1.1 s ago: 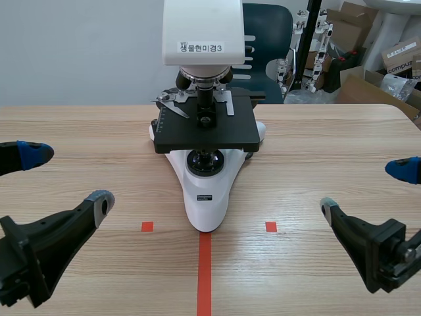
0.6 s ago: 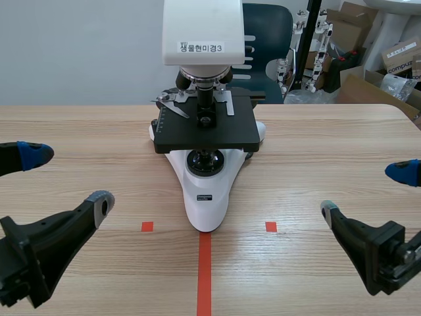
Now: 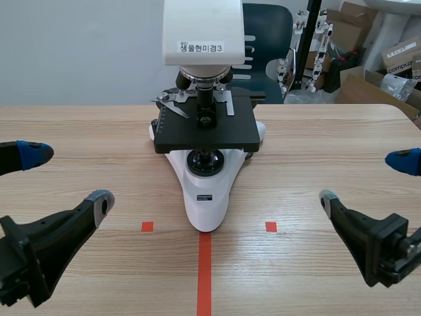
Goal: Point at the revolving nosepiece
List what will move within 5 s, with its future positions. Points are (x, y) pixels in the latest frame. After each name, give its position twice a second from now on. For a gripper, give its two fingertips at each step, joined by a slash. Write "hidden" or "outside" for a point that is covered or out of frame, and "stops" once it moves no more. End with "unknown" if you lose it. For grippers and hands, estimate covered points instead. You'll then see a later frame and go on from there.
robot's right gripper: (336, 196)/(400, 162) (357, 168)/(394, 151) (339, 97)/(366, 84) (295, 85)/(296, 84) (282, 103)/(282, 103) (258, 94)/(259, 94) (255, 96)/(256, 96) (256, 95)/(256, 95) stops

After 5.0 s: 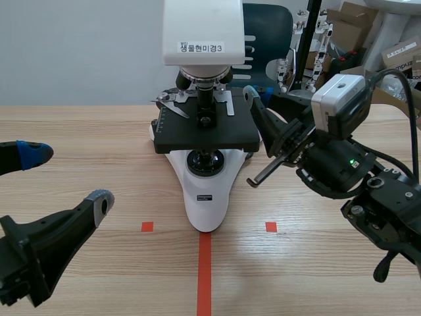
robot's right gripper: (257, 93)/(257, 93) (257, 93)/(257, 93) (257, 93)/(257, 93) (257, 92)/(258, 92) (257, 92)/(258, 92) (257, 91)/(258, 91) (284, 122)/(318, 89) (355, 128)/(405, 97) (341, 148)/(407, 110) (336, 164)/(403, 129) (336, 164)/(403, 130)

